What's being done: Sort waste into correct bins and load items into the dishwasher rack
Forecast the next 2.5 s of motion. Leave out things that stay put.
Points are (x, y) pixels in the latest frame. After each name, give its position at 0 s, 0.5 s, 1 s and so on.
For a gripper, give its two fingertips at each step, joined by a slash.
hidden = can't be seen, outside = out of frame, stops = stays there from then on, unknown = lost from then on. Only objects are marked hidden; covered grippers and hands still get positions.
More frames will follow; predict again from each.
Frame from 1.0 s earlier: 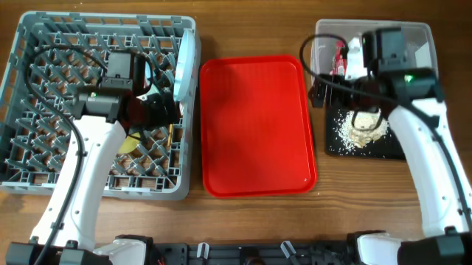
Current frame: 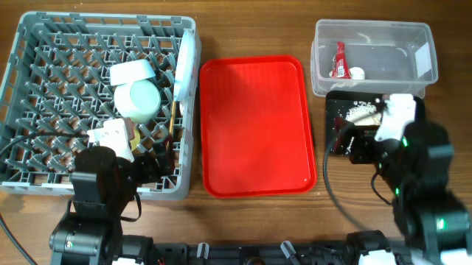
robot's right gripper: (337, 118)/(380, 117) (343, 130)/(387, 126) (337, 135)/(377, 133) stops

